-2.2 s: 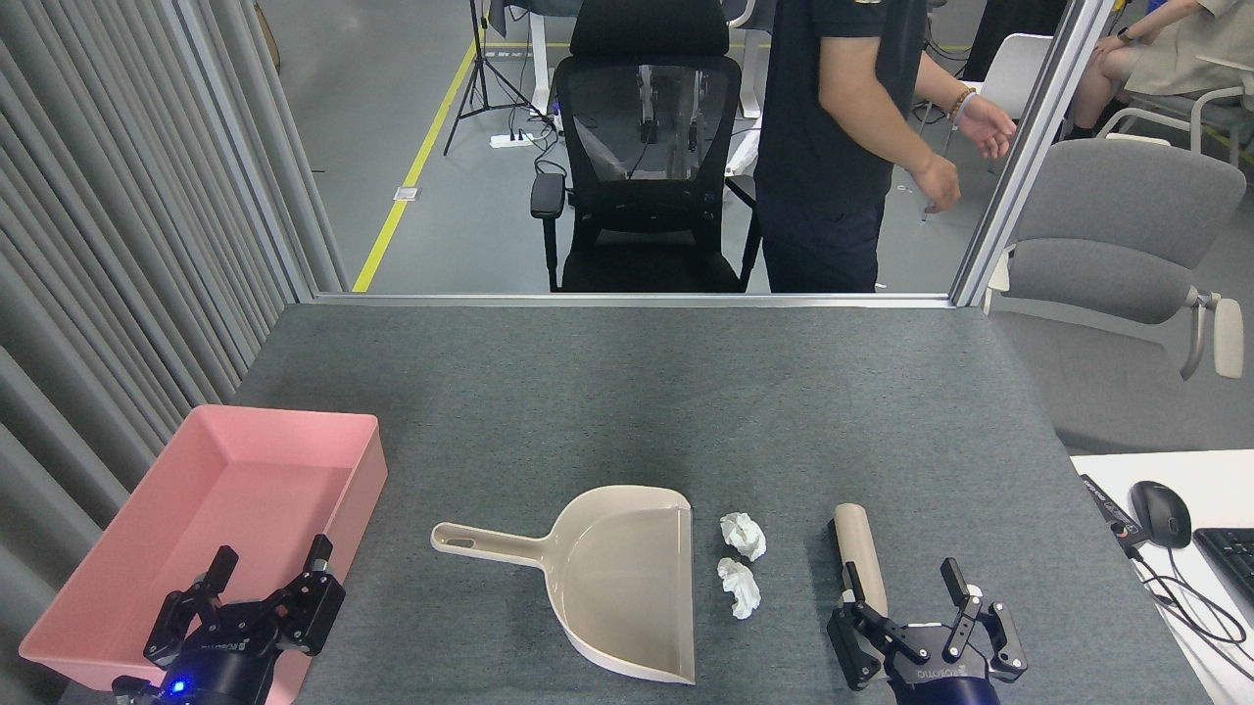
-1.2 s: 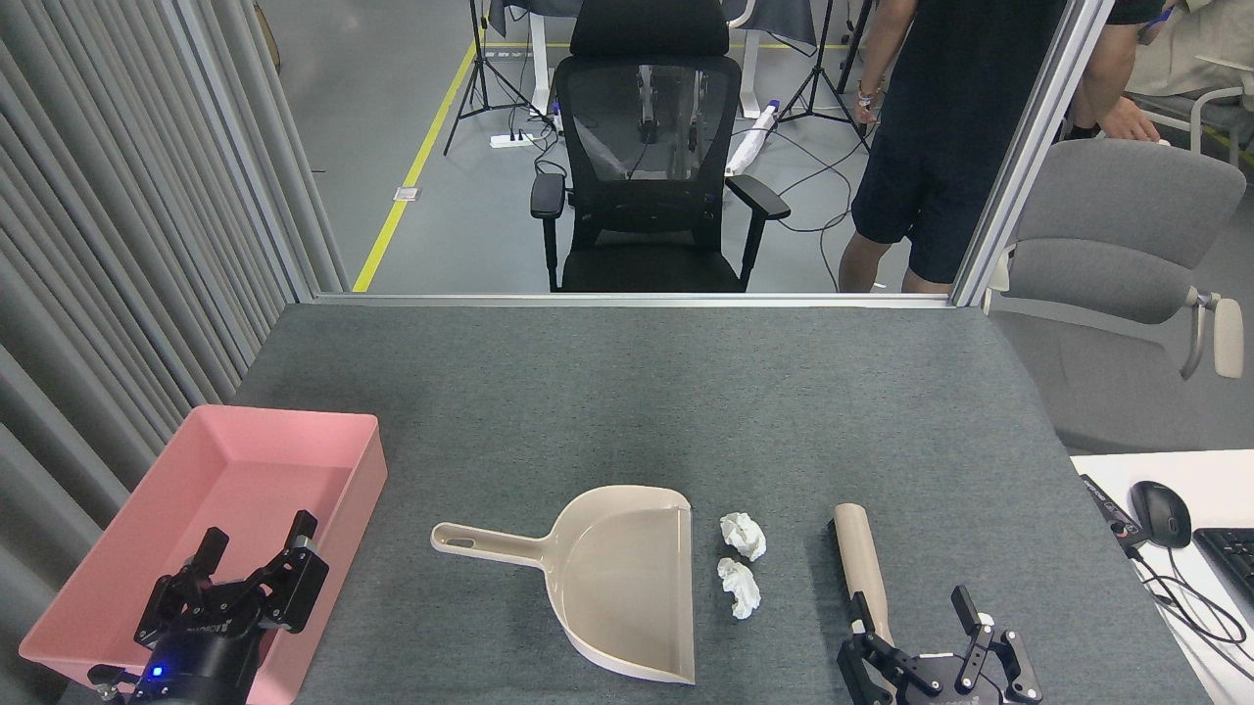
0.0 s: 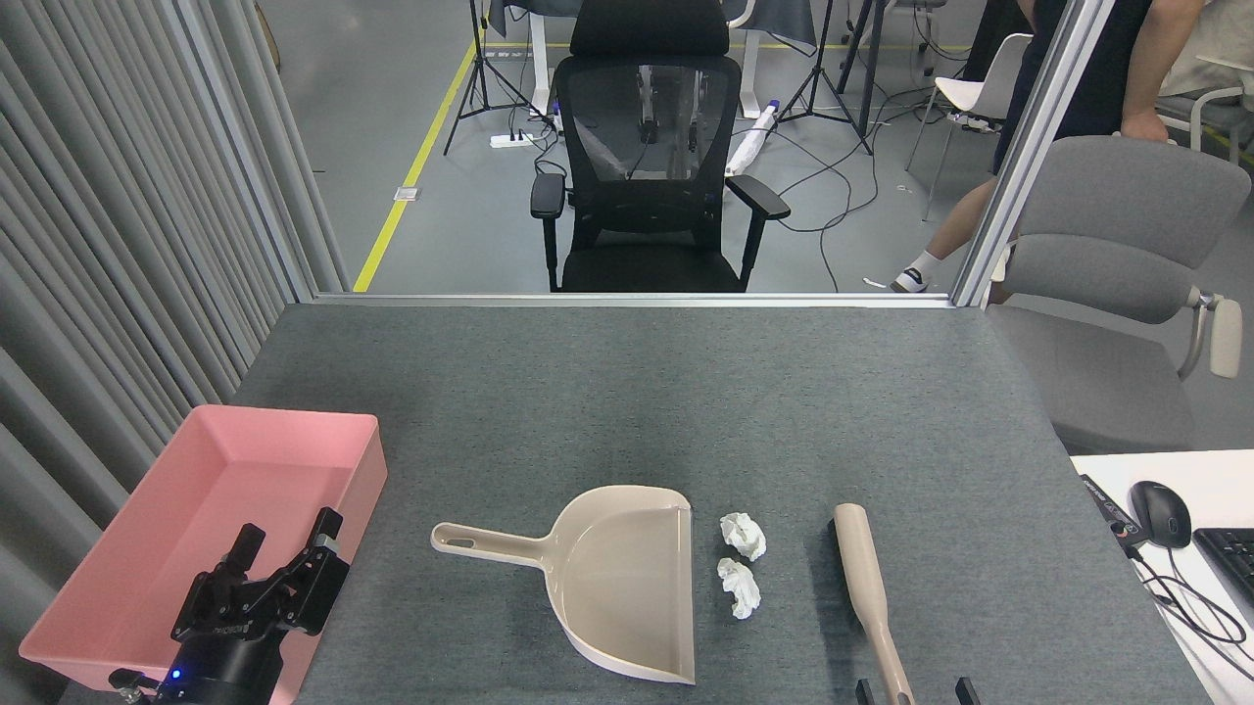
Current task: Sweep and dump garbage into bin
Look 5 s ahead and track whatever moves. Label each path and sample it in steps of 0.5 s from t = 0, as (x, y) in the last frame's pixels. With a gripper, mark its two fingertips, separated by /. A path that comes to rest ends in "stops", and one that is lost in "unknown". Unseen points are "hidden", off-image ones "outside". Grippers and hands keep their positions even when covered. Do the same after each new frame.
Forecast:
robot's left gripper: (256, 526)/(325, 510) (267, 524)/(333, 507) (267, 524)/(334, 507) (268, 520)/(334, 504) (335, 547)/(360, 514) (363, 571)/(380, 531) (363, 571)/(380, 531) (362, 569)/(379, 529) (363, 570)/(380, 530) (394, 588)/(412, 546) (435, 574)/(454, 532)
robot's right gripper: (961, 677)/(870, 679) (957, 686)/(867, 688) (955, 689)/(866, 691) (952, 679)/(864, 682) (950, 676)/(863, 679) (947, 674)/(864, 678) (935, 670)/(870, 674) (926, 668)/(880, 671) (901, 668)/(893, 669) (893, 668)/(890, 668) (885, 678)/(882, 678)

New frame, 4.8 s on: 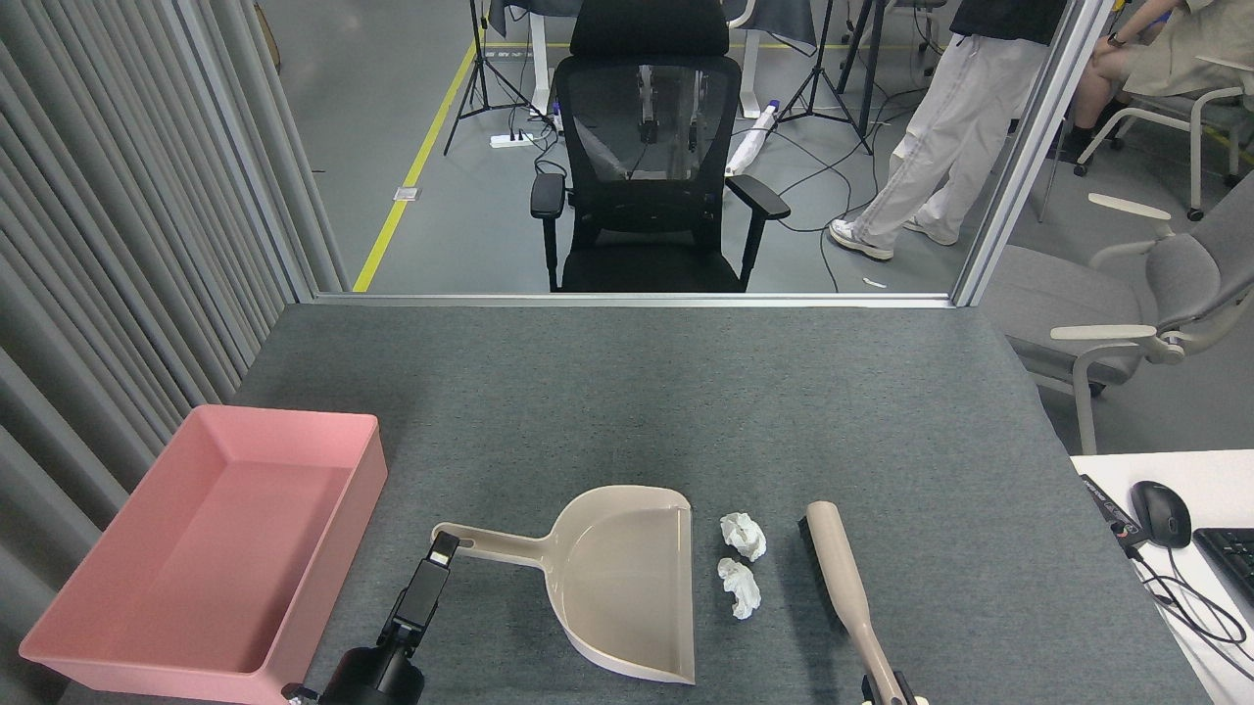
beige dustpan: (604, 576) (604, 576) (604, 576) (604, 576) (604, 576) (602, 575) (594, 575) (598, 578) (598, 578) (597, 571) (592, 545)
beige hand brush: (848, 599) (850, 599) (852, 598) (852, 597) (852, 595) (852, 595) (848, 591) (818, 588) (705, 581) (739, 564) (854, 587)
crumpled white paper ball: (743, 535) (743, 535) (743, 535) (743, 535) (743, 535) (743, 535) (743, 535) (728, 534) (644, 542) (582, 575) (578, 549)
crumpled white paper ball: (739, 587) (739, 587) (739, 587) (739, 587) (739, 587) (739, 587) (739, 587) (726, 589) (655, 605) (615, 621) (613, 592)
robot's left gripper: (428, 580)/(446, 539) (447, 580)/(466, 537) (469, 570)/(488, 527) (478, 561)/(496, 517) (490, 546)/(501, 516) (491, 533)/(494, 523) (486, 531)/(488, 524) (491, 539)/(493, 533) (492, 538)/(493, 532) (488, 538)/(490, 532) (484, 516)/(485, 511)
robot's right gripper: (886, 674)/(882, 675) (888, 676)/(885, 676) (890, 675)/(886, 675) (891, 673)/(888, 673) (890, 667)/(886, 668) (890, 667)/(886, 667) (887, 667)/(883, 667) (860, 655)/(860, 655) (713, 648)/(713, 648) (769, 639)/(769, 639) (903, 677)/(903, 677)

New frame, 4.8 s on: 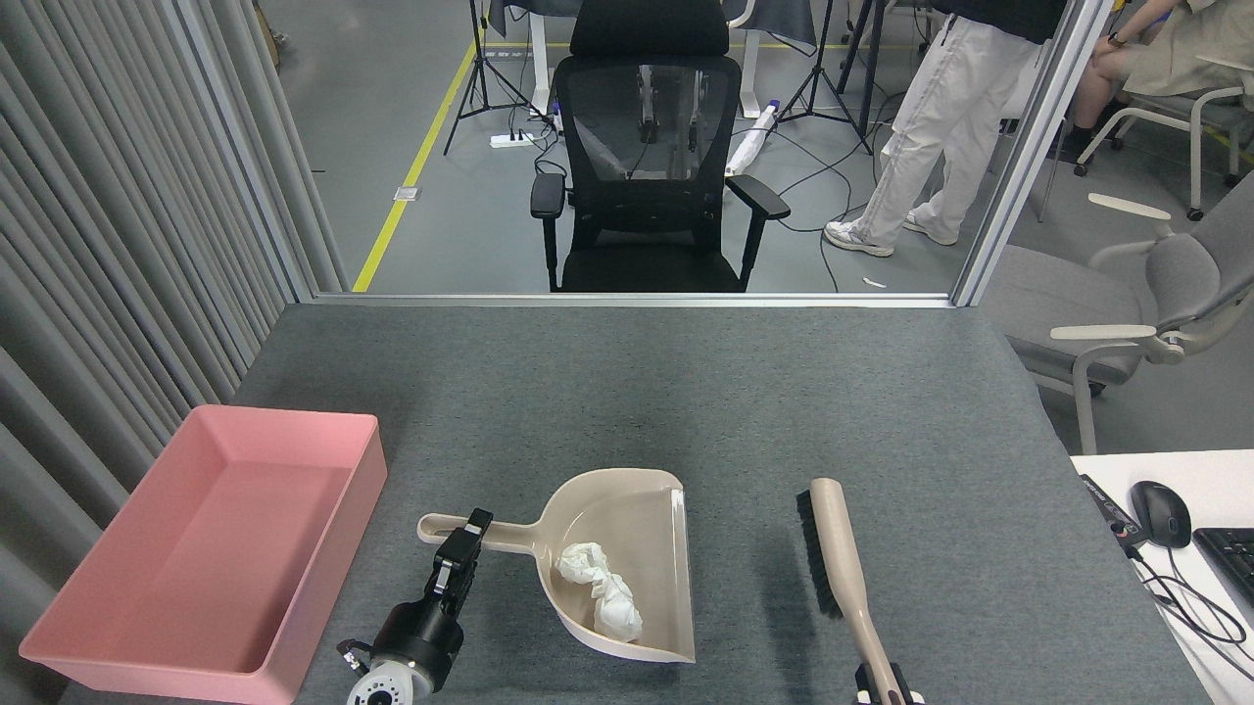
beige dustpan: (596, 560) (586, 523) (522, 483) (362, 445) (221, 448) (137, 470) (136, 475) (134, 474) (123, 460) (120, 455) (99, 414)
beige hand brush: (844, 582) (868, 595) (870, 599) (867, 598) (866, 595) (862, 593) (861, 596) (860, 597) (861, 597) (854, 613) (854, 613)
crumpled white paper ball: (582, 564) (572, 527) (508, 490) (352, 459) (207, 467) (127, 490) (125, 492) (127, 490) (161, 485) (311, 528) (322, 523)
crumpled white paper ball: (615, 607) (609, 570) (546, 530) (396, 494) (257, 494) (182, 513) (181, 522) (181, 528) (196, 525) (272, 563) (287, 573)
robot's left gripper: (485, 524)/(486, 519) (473, 491)/(473, 486) (412, 451)/(412, 446) (230, 435)/(228, 429) (66, 454)/(64, 447) outside outside outside outside outside outside
robot's right gripper: (873, 663)/(873, 663) (910, 685)/(910, 685) (910, 686)/(910, 686) (905, 685)/(905, 685) (903, 685)/(903, 685) (899, 684)/(899, 684) (899, 685)/(899, 685) (899, 685)/(899, 685) (921, 686)/(882, 686) (953, 696)/(872, 694) (966, 690)/(884, 682)

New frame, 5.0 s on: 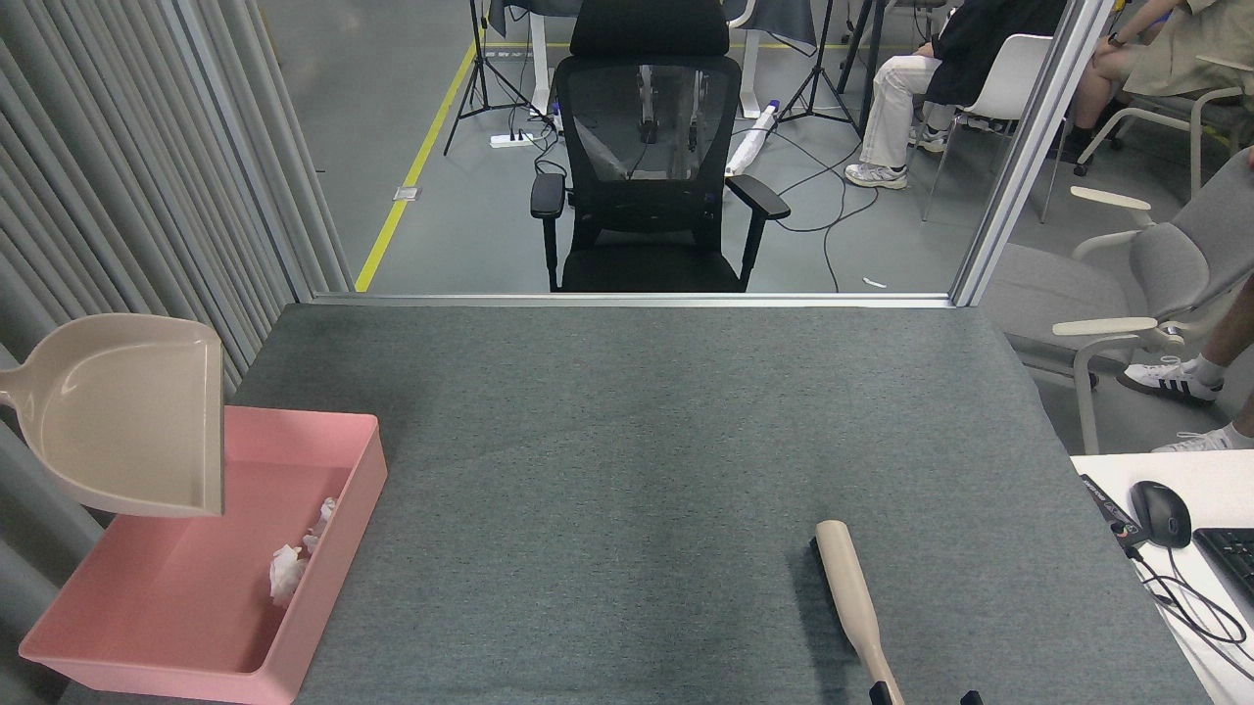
beige dustpan: (98, 411) (279, 422) (459, 512) (561, 579) (574, 589) (574, 596) stops
robot's left gripper: outside (69, 335)/(67, 330) (375, 482)/(376, 478) (453, 529)/(455, 524) (464, 540)/(467, 528) (451, 575)/(468, 532) (413, 615)/(438, 570) (393, 592)/(448, 574) (361, 502)/(435, 507) (356, 485)/(436, 498) (349, 496)/(429, 499)
robot's right gripper: (967, 689)/(884, 681) (1010, 679)/(923, 670) (1107, 685)/(1015, 661) (1129, 671)/(1035, 647) (1132, 669)/(1038, 647) (1133, 669)/(1039, 647) (1132, 668)/(1038, 646) (1066, 578)/(976, 571) (966, 541)/(878, 534) (925, 502)/(838, 493) (894, 506)/(807, 503)

